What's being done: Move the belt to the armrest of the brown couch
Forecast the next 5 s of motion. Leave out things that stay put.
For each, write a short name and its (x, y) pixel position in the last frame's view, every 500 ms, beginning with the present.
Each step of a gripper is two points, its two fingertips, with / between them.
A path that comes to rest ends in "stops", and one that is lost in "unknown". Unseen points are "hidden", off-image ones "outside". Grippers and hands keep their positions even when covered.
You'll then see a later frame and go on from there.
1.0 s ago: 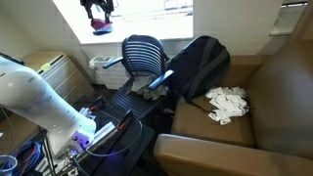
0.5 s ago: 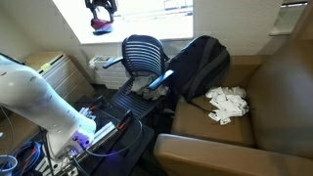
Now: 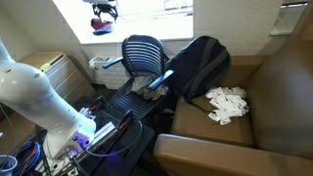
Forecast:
brown leather belt: (145, 55) (145, 55) (145, 55) (145, 55) (145, 55) (145, 55) (145, 55) (145, 55) (145, 55) (143, 55) (138, 54)
gripper: (116, 23)/(103, 22) (113, 26)/(101, 24) (116, 47)/(106, 42) (124, 48)/(114, 44) (126, 49)/(116, 46) (126, 52)/(117, 49) (129, 50)/(120, 48) (131, 48)/(122, 47) (128, 47)/(122, 46) (126, 47)/(125, 47) (121, 43)/(121, 43)

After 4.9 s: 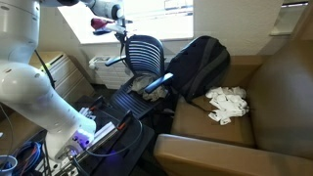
brown leather belt: (140, 55) (133, 52) (125, 50) (131, 42) (147, 41) (168, 37) (208, 60) (230, 77) (224, 73) (238, 110) (249, 143)
gripper: (123, 46)/(123, 46) (118, 31)/(117, 31) (105, 25)/(105, 25) (121, 14)/(121, 13) (141, 6)/(141, 5) (157, 9)/(157, 8) (209, 16)/(209, 15) (214, 20)/(214, 19) (228, 40)/(229, 36) (226, 44)/(230, 29) (213, 45)/(217, 19)

